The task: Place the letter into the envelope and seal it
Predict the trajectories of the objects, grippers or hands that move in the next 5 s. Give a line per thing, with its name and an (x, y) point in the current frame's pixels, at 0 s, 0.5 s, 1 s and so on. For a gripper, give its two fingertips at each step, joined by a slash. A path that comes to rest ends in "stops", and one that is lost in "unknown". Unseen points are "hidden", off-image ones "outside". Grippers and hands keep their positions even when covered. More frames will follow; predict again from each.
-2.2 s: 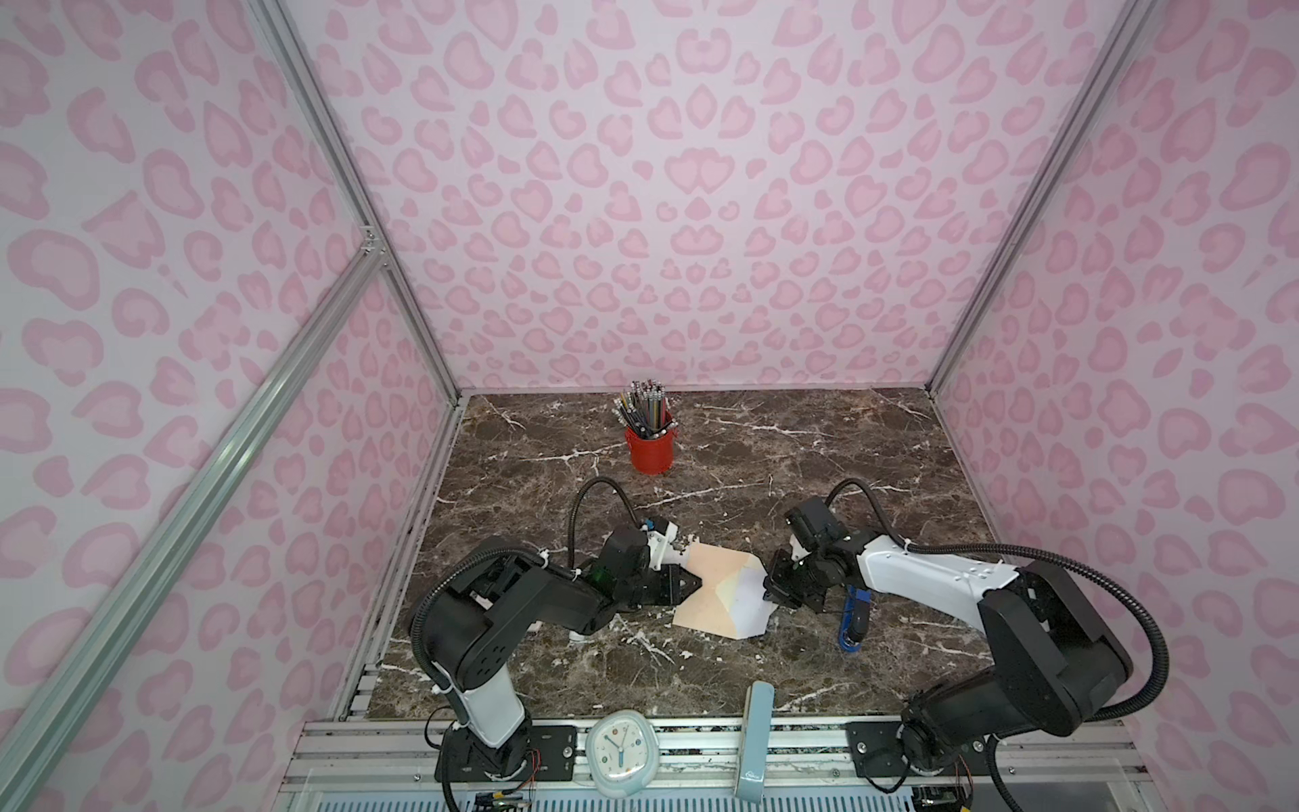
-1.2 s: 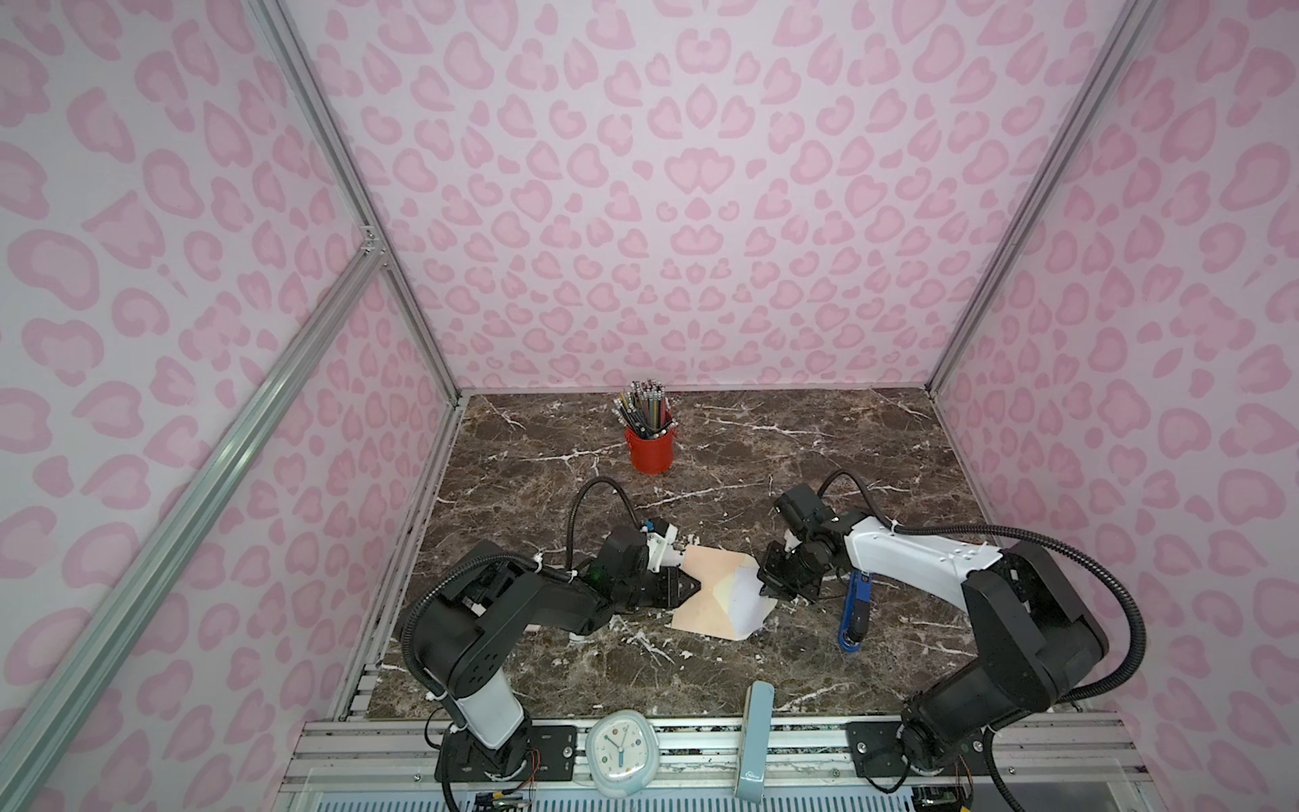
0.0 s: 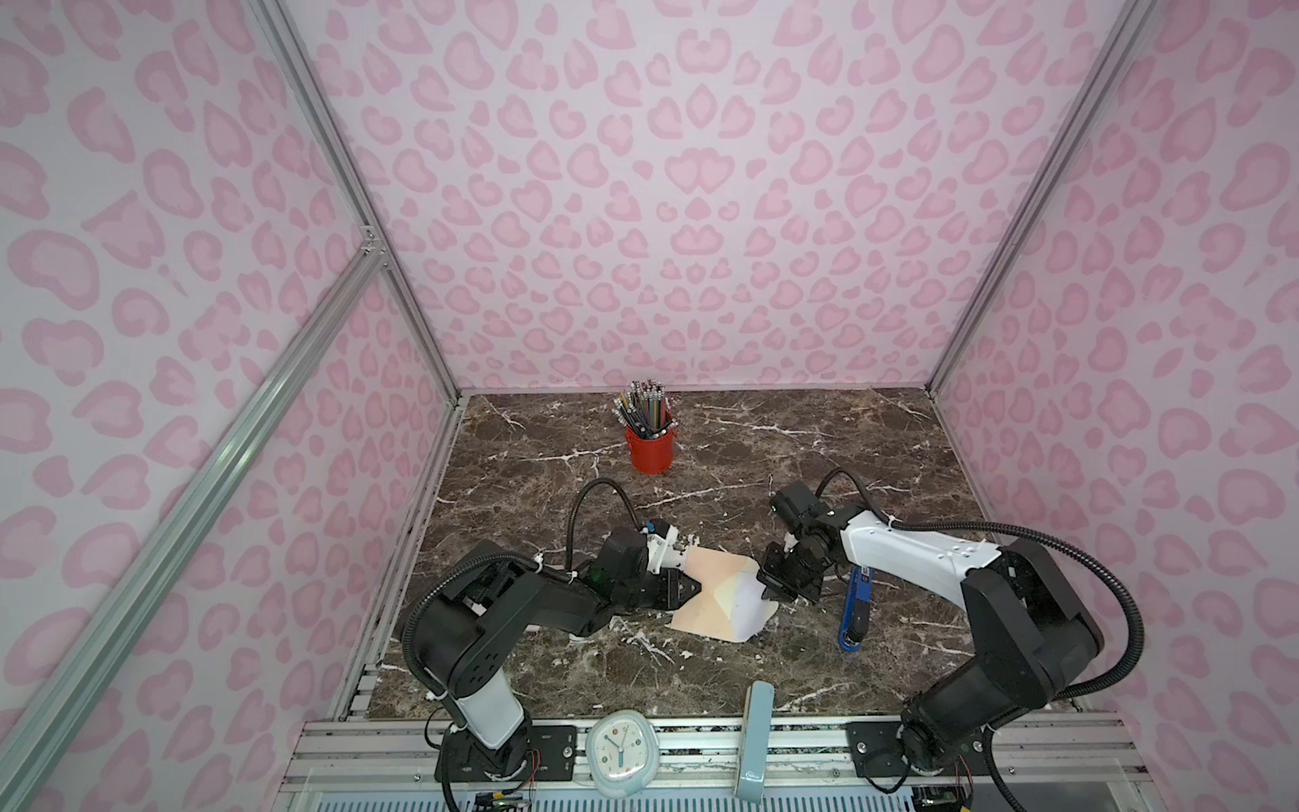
white letter: (743, 601) (743, 603) (740, 601) (737, 599) (737, 599) (737, 599) (731, 598) (727, 597) (721, 592) (712, 581) (711, 579)
robot's left gripper: (691, 589)/(700, 590) (689, 591)/(700, 592) (686, 590)/(704, 592) (673, 581)/(696, 581) (672, 580)/(693, 579) (677, 581)/(696, 580) (678, 582)/(697, 580) (675, 584)/(694, 582) (673, 585)/(692, 582) (667, 583)/(687, 579) (656, 575)/(677, 571)
robot's right gripper: (764, 597)/(764, 597) (764, 598)/(764, 599) (762, 596)/(762, 596) (758, 593)/(758, 593) (754, 590)/(755, 590) (752, 589)/(752, 589) (748, 592)/(748, 592) (740, 586)/(741, 586) (731, 582)/(731, 582) (717, 566)/(718, 566) (718, 563)/(727, 566)

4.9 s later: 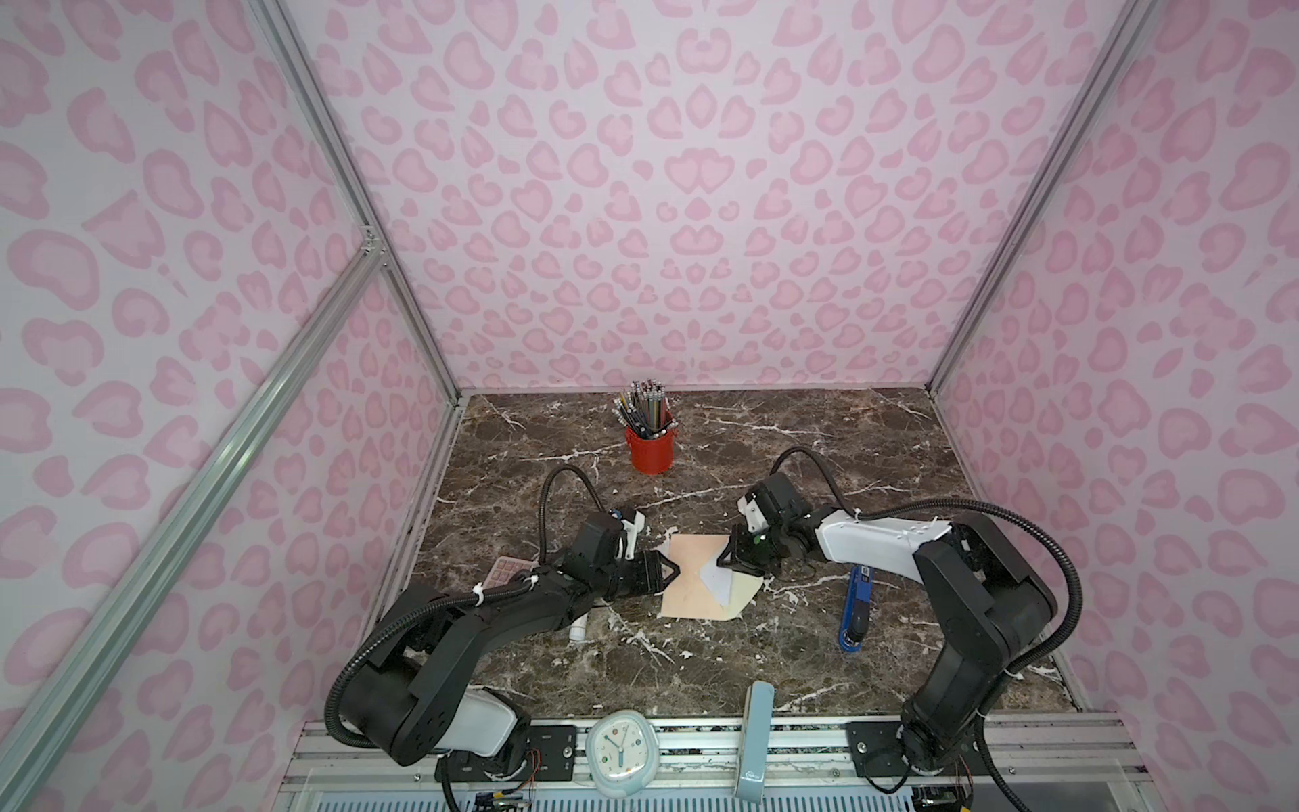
robot's right gripper: (718, 563)/(724, 566) (720, 562)/(738, 567) (722, 565)/(742, 571) (717, 566)/(739, 572) (712, 567)/(734, 573) (701, 562)/(724, 568) (709, 560)/(732, 565) (709, 550)/(732, 555) stops

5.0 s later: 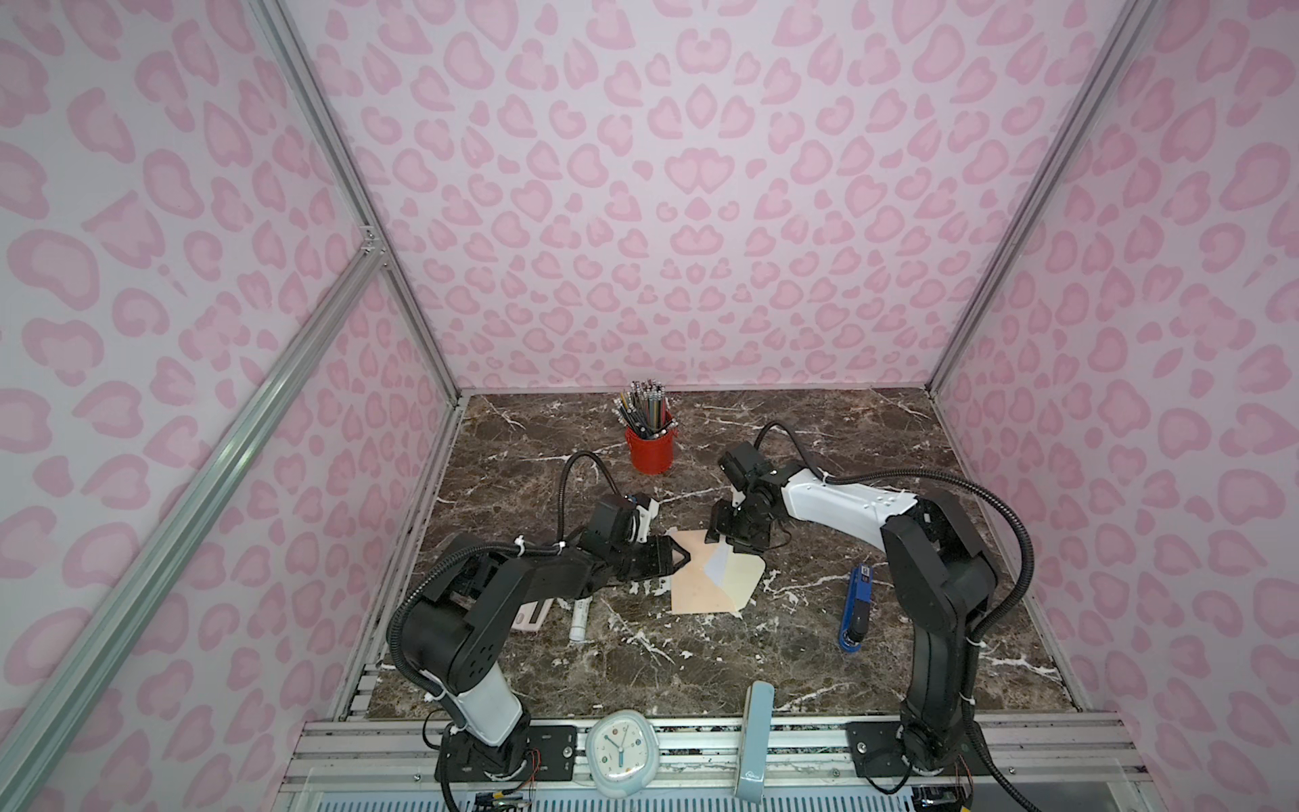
robot's right gripper: (706, 541)/(733, 550) (700, 540)/(726, 549) (692, 539)/(719, 548) (697, 540)/(722, 547) (705, 551)/(724, 557) (707, 553)/(719, 557) (707, 555)/(713, 557) (712, 559)/(713, 559) (720, 562)/(720, 562) (719, 567)/(720, 567) (710, 567)/(710, 567)

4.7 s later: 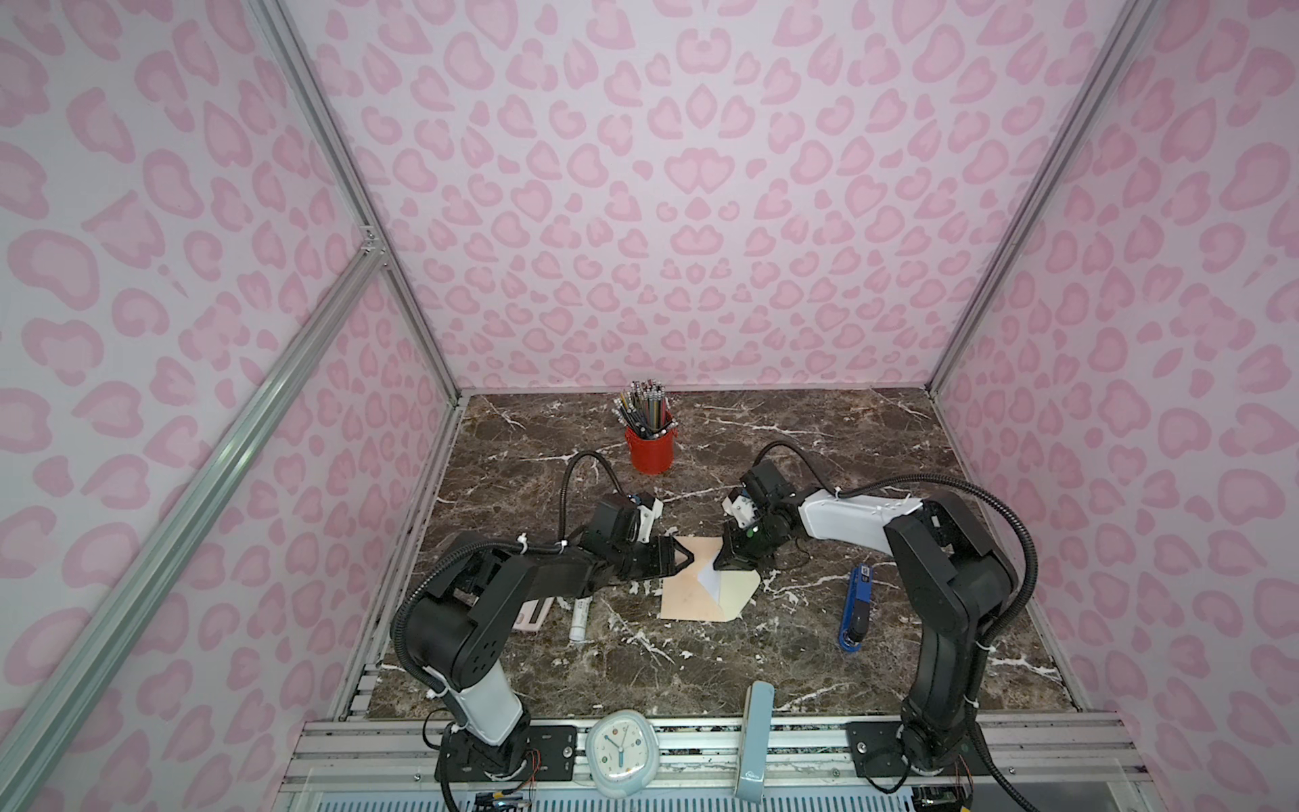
robot's left gripper: (672, 563)/(692, 559) (671, 564)/(691, 560) (670, 564)/(690, 560) (665, 562)/(689, 558) (650, 567)/(676, 560) (656, 568)/(679, 560) (660, 567)/(681, 560) (660, 567)/(681, 560) (662, 567)/(681, 560) (658, 566)/(681, 558) (651, 585)/(673, 576)
robot's right gripper: (715, 567)/(715, 567) (706, 564)/(706, 564) (711, 556)/(720, 558) (726, 548)/(737, 550) (708, 555)/(730, 558) (703, 556)/(727, 559) (695, 555)/(719, 559) (687, 551)/(710, 557) (684, 551)/(706, 558) (699, 554)/(724, 560) (693, 572)/(718, 578)

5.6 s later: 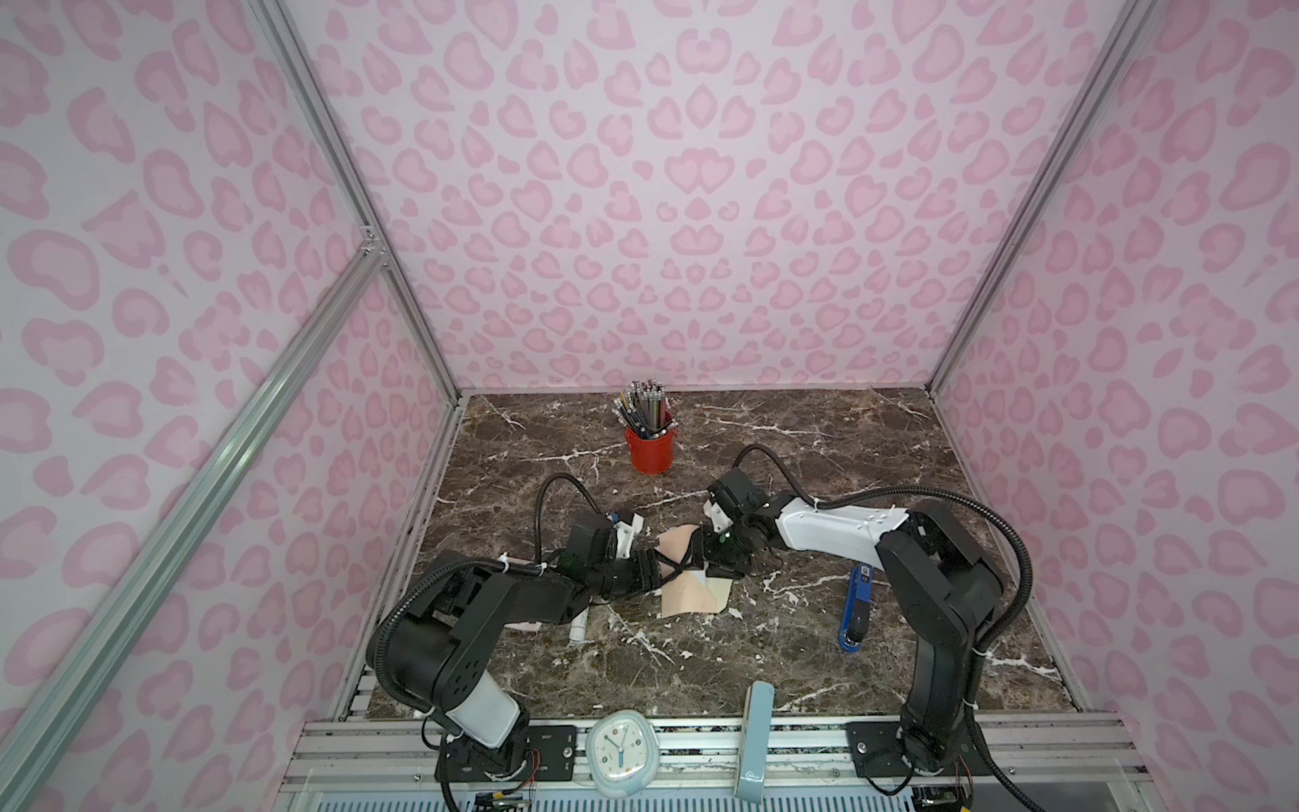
white glue stick: (578, 619) (578, 619) (578, 619) (578, 619) (578, 619) (578, 619) (588, 617) (595, 615) (598, 615) (619, 597) (655, 579)
robot's left gripper: (662, 578)/(681, 571) (653, 571)/(676, 563) (617, 560)/(646, 555) (574, 596)/(608, 589) (566, 604)/(595, 599) (572, 606)/(596, 603) (586, 607)/(601, 606) (590, 606)/(610, 605) (591, 609)/(609, 610) (607, 605)/(619, 607) (669, 552)/(681, 557)
robot's right gripper: (682, 567)/(705, 574) (697, 559)/(722, 564) (705, 549)/(731, 553) (693, 572)/(718, 569) (699, 584)/(724, 579) (701, 585)/(726, 581) (702, 586)/(726, 581) (702, 586)/(726, 581) (705, 585)/(729, 581) (710, 576)/(733, 572) (720, 524)/(743, 520)

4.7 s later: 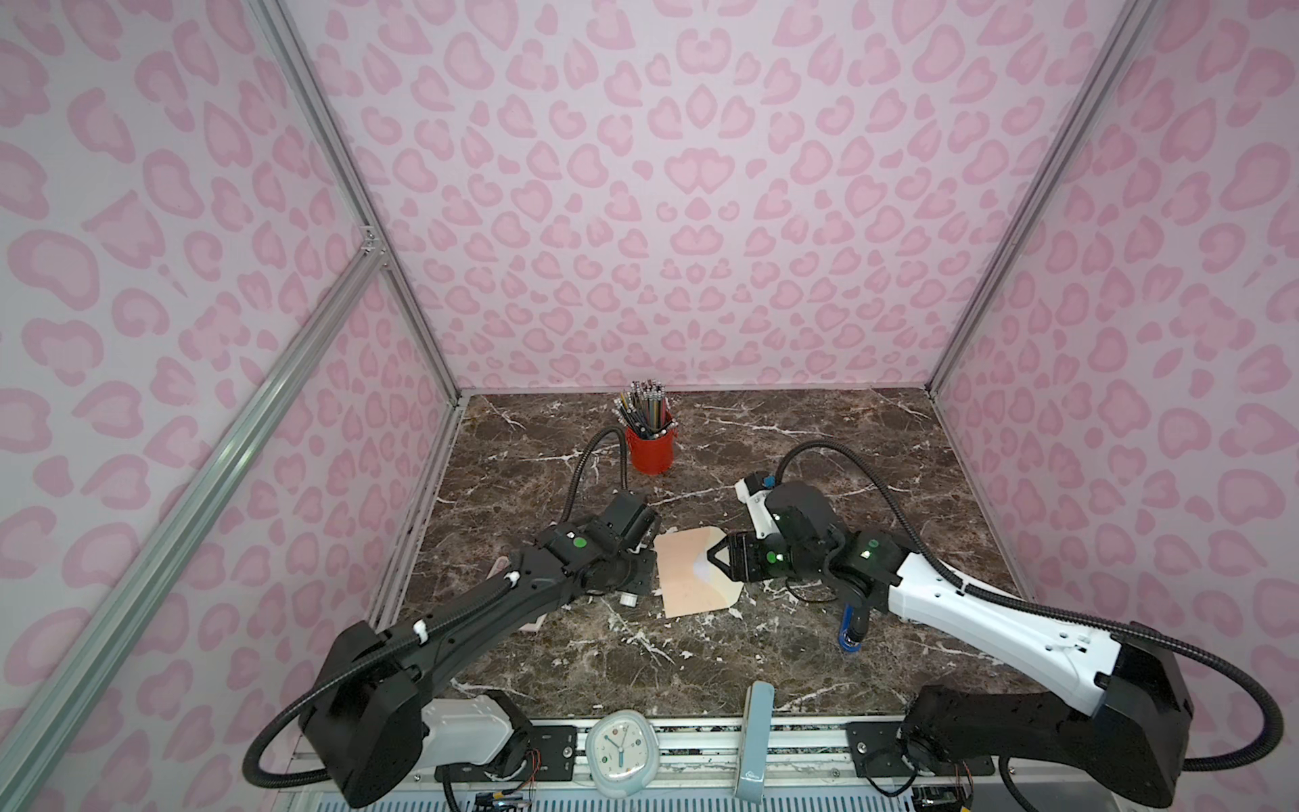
white glue stick: (633, 585) (670, 575) (706, 566) (721, 562) (721, 562) (721, 562) (721, 562) (722, 561) (718, 565) (690, 558) (672, 560)
robot's left gripper: (633, 569)/(645, 571) (695, 556)/(707, 562) (725, 555)/(736, 564) (727, 557)/(738, 566) (722, 553)/(743, 570) (724, 556)/(742, 571) (726, 554)/(741, 567) (727, 555)/(739, 564) (722, 565)/(733, 574) (695, 550)/(706, 559) (678, 553)/(689, 562)
robot's right gripper: (710, 554)/(732, 551) (721, 514)/(745, 511) (727, 529)/(754, 526) (720, 537)/(741, 535) (722, 535)/(730, 535) (719, 532)/(727, 532) (719, 537)/(727, 536) (720, 536)/(728, 534) (738, 488)/(746, 488) (790, 510)/(800, 511) (793, 522)/(801, 523)

